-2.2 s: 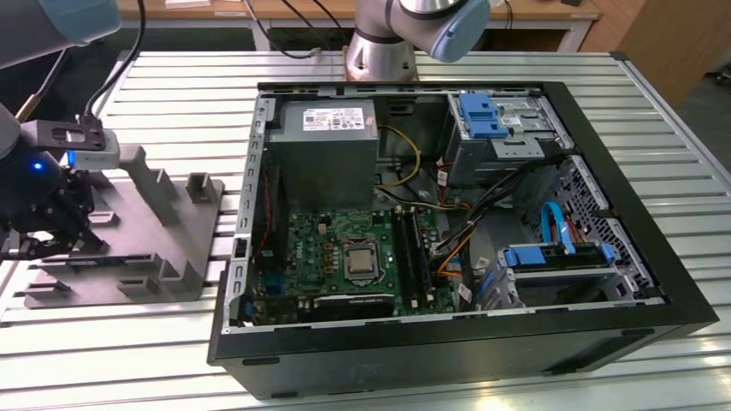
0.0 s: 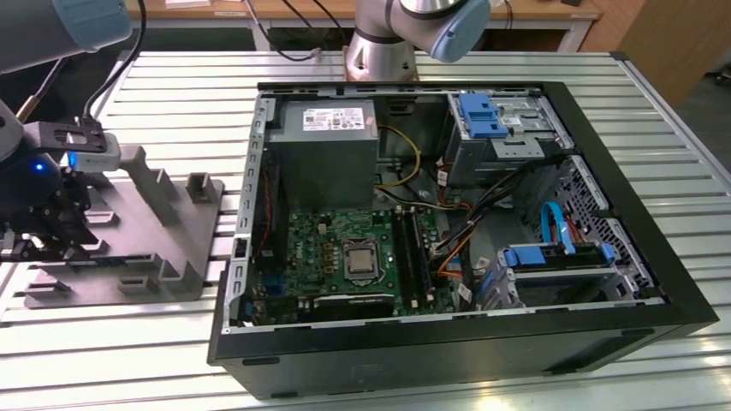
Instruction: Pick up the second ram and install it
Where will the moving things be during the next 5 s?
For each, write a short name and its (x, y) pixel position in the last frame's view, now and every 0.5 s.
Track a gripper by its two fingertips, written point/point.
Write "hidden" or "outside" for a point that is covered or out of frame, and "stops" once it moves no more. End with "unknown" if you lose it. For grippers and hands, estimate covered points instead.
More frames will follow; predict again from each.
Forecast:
gripper: (96, 251)/(91, 260) (97, 249)/(91, 263) (101, 252)/(95, 266) (106, 255)/(100, 269) (110, 259)/(105, 272) (112, 260)/(107, 274) (112, 260)/(107, 274) (111, 264)/(109, 271) stops

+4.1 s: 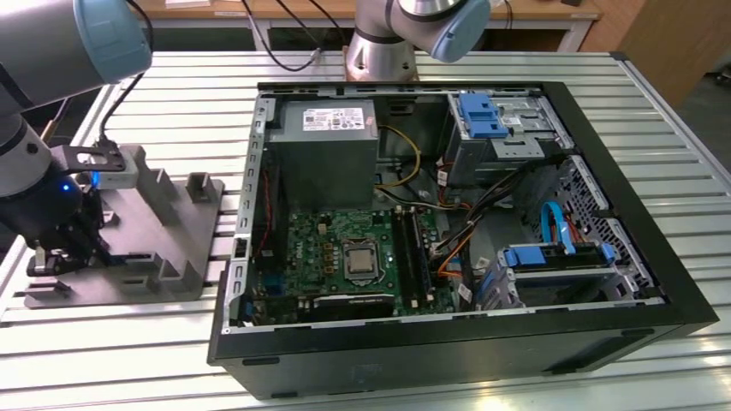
RAM stick: (97, 263) (97, 263) (95, 260) (90, 255) (84, 249) (79, 243) (73, 239) (69, 235) (65, 231) (62, 228) (60, 225)
gripper: (110, 266)/(109, 269) (110, 266)/(109, 269) (111, 266)/(110, 269) (106, 262)/(105, 264) (97, 254)/(96, 257) (91, 249)/(90, 252) (86, 245)/(85, 248) (82, 241)/(81, 244) (79, 239)/(78, 242) (76, 236)/(74, 239) (73, 234)/(72, 236)

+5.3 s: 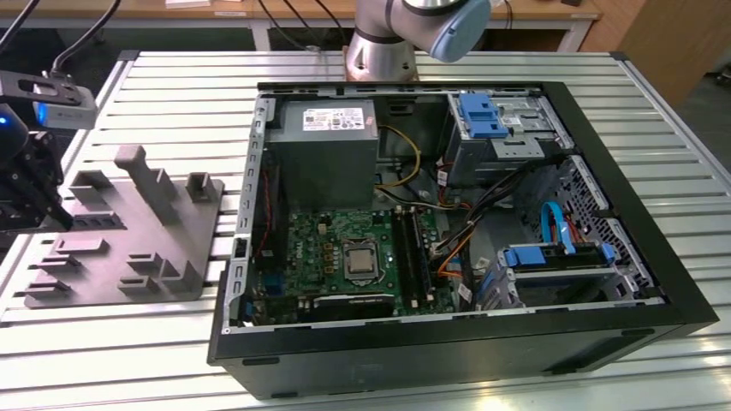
RAM stick: (58, 224) (56, 222) (53, 219) (50, 217) (46, 213) (42, 210) (39, 207) (37, 204) (34, 202) (32, 200) (30, 198)
gripper: (72, 232)/(70, 235) (69, 230)/(67, 232) (66, 227)/(65, 230) (63, 225)/(62, 228) (61, 223)/(59, 226) (57, 220)/(56, 223) (54, 217)/(52, 220) (50, 214)/(49, 217) (48, 212)/(47, 215) (46, 210)/(44, 213) (43, 208)/(41, 210)

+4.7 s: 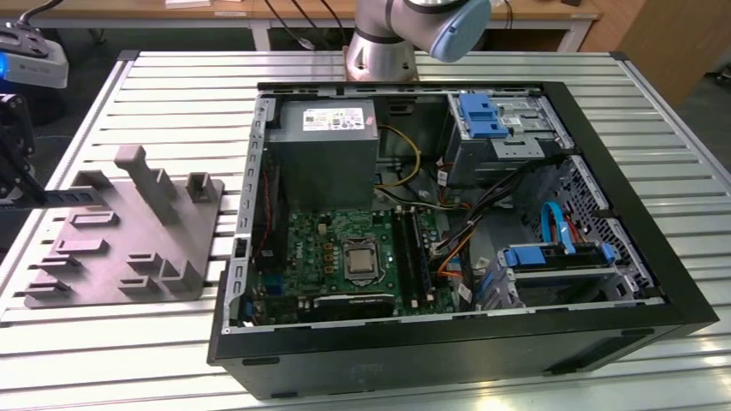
RAM stick: (31, 200) (29, 197) (27, 196) (25, 194) (25, 194) (23, 191) (17, 185) (9, 177) (3, 172) (1, 167) (0, 163)
gripper: (45, 209)/(43, 212) (42, 207)/(41, 210) (40, 205)/(38, 208) (38, 203)/(37, 206) (38, 203)/(36, 206) (37, 202)/(35, 205) (29, 195)/(28, 198) (21, 188)/(19, 191) (16, 183)/(14, 186) (12, 179)/(10, 182) (7, 174)/(5, 178)

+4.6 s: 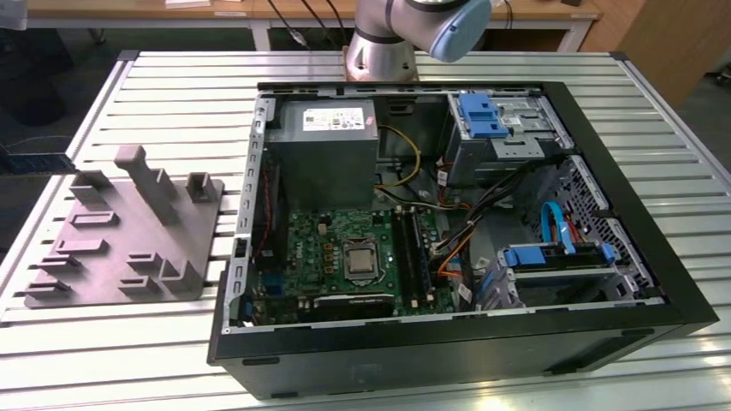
RAM stick: (0, 166) (0, 162) (0, 158) (0, 155) (0, 151) (9, 149) (25, 149) (40, 149) (56, 149) (71, 148) (86, 148)
gripper: (11, 178)/(9, 181) (6, 173)/(4, 176) (0, 168)/outside outside outside (8, 163)/(7, 166) (31, 162)/(29, 165) (51, 161)/(49, 164) (69, 160)/(67, 163) (85, 159)/(83, 162) (99, 159)/(98, 162)

